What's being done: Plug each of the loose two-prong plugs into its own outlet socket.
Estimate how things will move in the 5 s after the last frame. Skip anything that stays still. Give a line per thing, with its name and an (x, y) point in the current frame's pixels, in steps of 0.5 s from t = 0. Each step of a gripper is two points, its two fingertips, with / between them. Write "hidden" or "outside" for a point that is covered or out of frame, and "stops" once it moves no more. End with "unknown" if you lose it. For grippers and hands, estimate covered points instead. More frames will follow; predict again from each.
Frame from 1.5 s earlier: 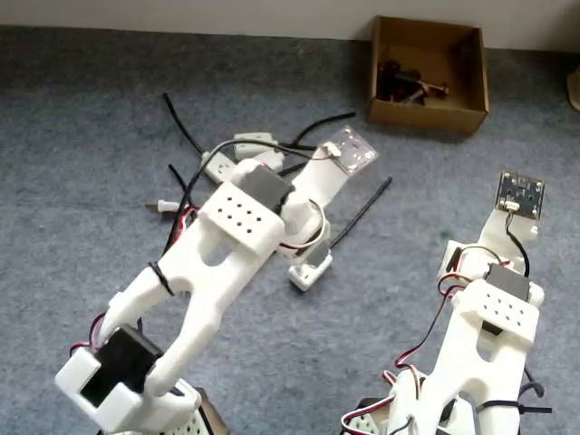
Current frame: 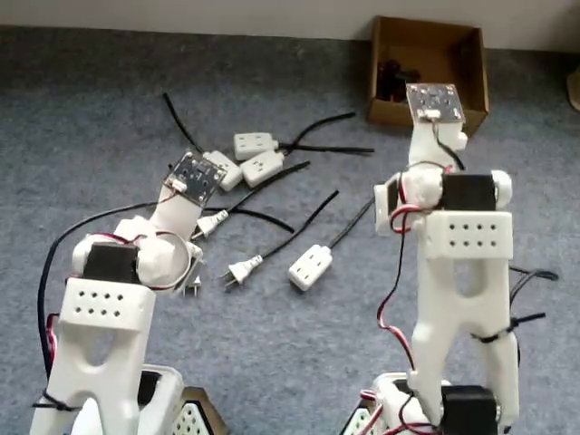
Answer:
left gripper: (172, 286)/(183, 289) (152, 294)/(162, 295) (148, 288)/(157, 290) (139, 281)/(148, 283) (137, 280)/(146, 282) (134, 281)/(143, 283) (119, 280)/(128, 281) (113, 280)/(122, 280) (104, 281)/(113, 281) stops
right gripper: (411, 207)/(420, 207) (352, 185)/(361, 183) (289, 239)/(298, 236) (280, 256)/(288, 246) (268, 267)/(272, 250) (259, 273)/(260, 252) (255, 274)/(254, 251) (254, 271)/(252, 249) (257, 272)/(251, 250) (257, 276)/(248, 256) (256, 276)/(246, 259)

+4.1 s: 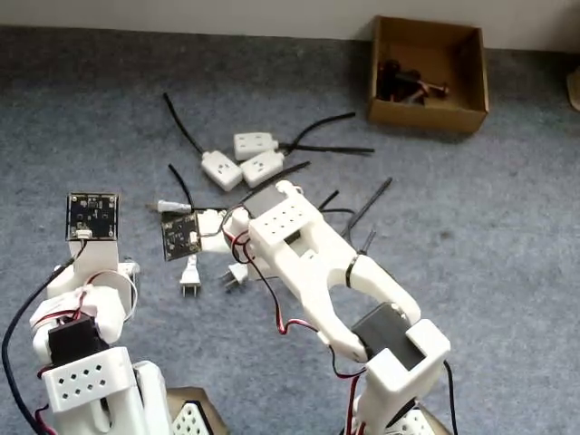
white two-prong plug: (245, 268) (245, 268) (244, 270) (242, 273) (240, 273) (237, 270) (236, 268) (233, 236) (234, 203) hidden (255, 150)
right gripper: (257, 273)/(251, 251) (257, 276)/(247, 257) (255, 276)/(246, 260) (252, 276)/(244, 262) (250, 276)/(243, 263) (246, 276)/(242, 262) (244, 275)/(242, 261) (240, 245)/(241, 230) (240, 212)/(244, 198) (247, 181)/(253, 167) (255, 163)/(264, 150)

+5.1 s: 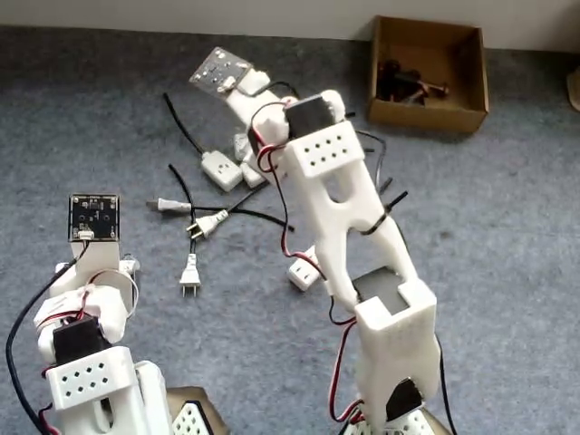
white two-prong plug: (255, 150) (295, 131) (310, 128) (332, 142) (354, 172) (351, 210) (345, 233) (336, 234) (337, 233) (333, 242) (330, 232)
left gripper: (104, 279)/(113, 279) (109, 277)/(118, 277) (115, 276)/(124, 277) (128, 274)/(137, 276) (148, 271)/(157, 273) (177, 263)/(185, 267) (183, 261)/(190, 266) (195, 252)/(202, 257) (202, 248)/(208, 253) (209, 246)/(216, 250) (209, 231)/(216, 236)
right gripper: (256, 160)/(266, 148) (295, 143)/(307, 131) (310, 140)/(323, 128) (331, 155)/(345, 143) (352, 186)/(367, 175) (348, 224)/(362, 213) (342, 246)/(357, 236) (333, 248)/(347, 237) (333, 247)/(348, 237) (328, 256)/(343, 247) (324, 247)/(341, 237)

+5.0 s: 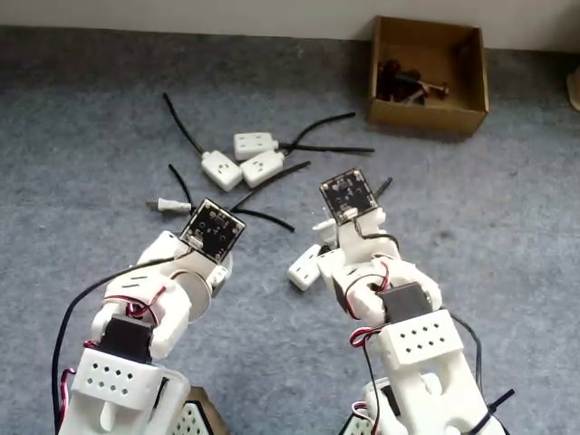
white two-prong plug: (330, 232) (318, 226) (298, 229) (281, 234) (273, 238) hidden hidden hidden hidden hidden hidden
left gripper: (209, 231)/(216, 236) (228, 218)/(234, 223) (238, 214)/(244, 217) (251, 218)/(257, 222) (248, 218)/(253, 221) (254, 226)/(258, 229) (260, 234)/(265, 237) (259, 233)/(264, 236) (252, 230)/(257, 233) (250, 227)/(254, 230) (249, 227)/(254, 229)
right gripper: (324, 247)/(341, 237) (314, 240)/(329, 229) (297, 241)/(310, 230) (283, 246)/(294, 234) (276, 250)/(287, 238) (273, 256)/(284, 244) (271, 262)/(282, 249) (270, 264)/(280, 251) (263, 271)/(274, 258) (260, 264)/(271, 251) (259, 263)/(270, 250)

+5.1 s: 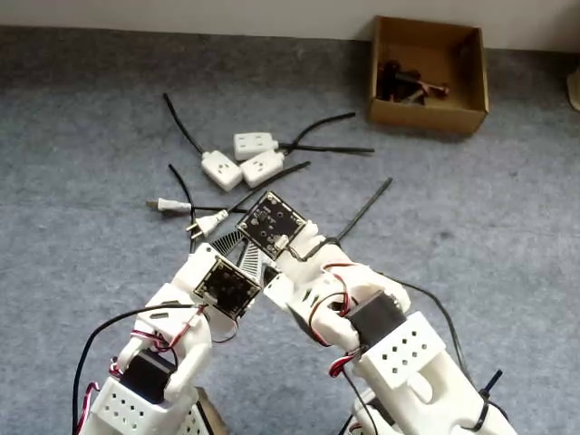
white two-prong plug: hidden hidden hidden hidden (302, 237) (318, 218) (314, 222) (310, 226) (305, 230) (306, 257) (314, 258)
left gripper: (249, 227)/(254, 229) (250, 227)/(254, 230) (251, 227)/(255, 230) (247, 226)/(252, 228) (229, 217)/(235, 219) (220, 212)/(225, 216) (205, 214)/(210, 217) (191, 216)/(196, 218) (176, 217)/(181, 219) (174, 217)/(180, 219) (161, 218)/(167, 220)
right gripper: (259, 263)/(270, 250) (259, 261)/(270, 249) (259, 260)/(270, 247) (266, 257)/(277, 244) (301, 248)/(314, 237) (317, 233)/(331, 220) (315, 234)/(325, 220) (312, 234)/(319, 220) (310, 235)/(313, 220) (313, 256)/(310, 241) (320, 256)/(315, 242)

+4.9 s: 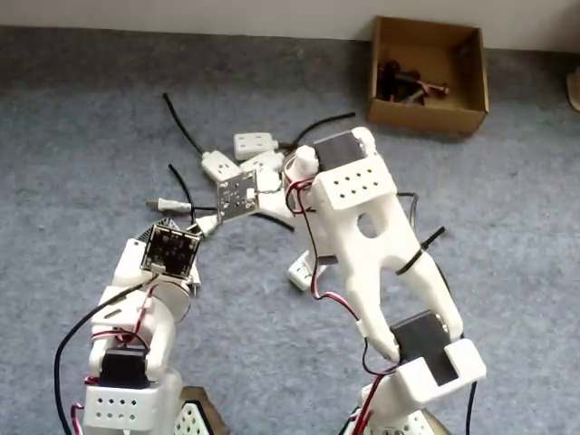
white two-prong plug: (314, 257) (314, 261) (308, 260) (302, 259) (303, 259) (308, 259) (308, 260) (307, 261) (307, 261) (306, 261) (299, 266)
left gripper: (168, 217)/(173, 219) (135, 220)/(140, 220) (131, 221)/(137, 221) stops
right gripper: (320, 256)/(315, 241) (320, 259)/(315, 245) (314, 258)/(310, 244) (309, 258)/(304, 243) (310, 257)/(305, 242) (314, 257)/(310, 242) (314, 258)/(309, 243) (314, 259)/(309, 244) (313, 259)/(309, 245) (313, 259)/(308, 245) (305, 266)/(300, 251)

